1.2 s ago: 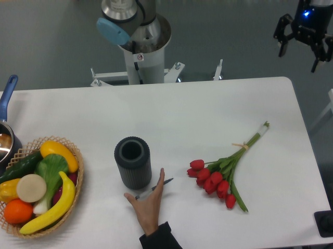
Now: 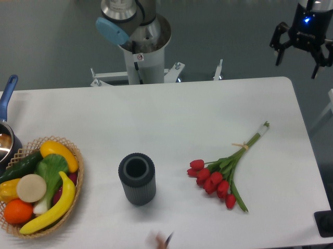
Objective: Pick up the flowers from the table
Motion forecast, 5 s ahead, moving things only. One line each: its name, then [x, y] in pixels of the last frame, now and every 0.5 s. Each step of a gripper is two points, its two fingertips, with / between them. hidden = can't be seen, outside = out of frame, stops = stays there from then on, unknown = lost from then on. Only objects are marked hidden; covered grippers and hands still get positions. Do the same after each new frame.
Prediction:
gripper: [314, 75]/[280, 64] [313, 89]/[277, 80] [303, 101]/[267, 91] [296, 104]/[262, 95] [284, 112]/[253, 102] [274, 129]/[245, 116] [266, 147]/[239, 132] [258, 163]/[232, 147] [252, 170]/[228, 154] [243, 172]/[220, 156] [240, 173]/[217, 157]

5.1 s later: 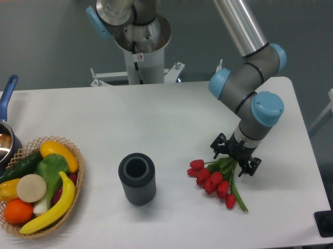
bunch of red tulips: [225, 171] [225, 171] [225, 170] [224, 169] [224, 169] [225, 168] [227, 165] [225, 162] [224, 153] [225, 141] [227, 129]
gripper: [240, 173]/[217, 157] [237, 174]/[215, 158] [236, 173]/[214, 157] [231, 171]/[217, 161] [229, 170]/[219, 162] [230, 170]/[219, 162] [232, 168]/[222, 161] [235, 164]/[222, 158] [223, 157]/[209, 150] [226, 143]/[210, 136] [232, 138]/[215, 131]

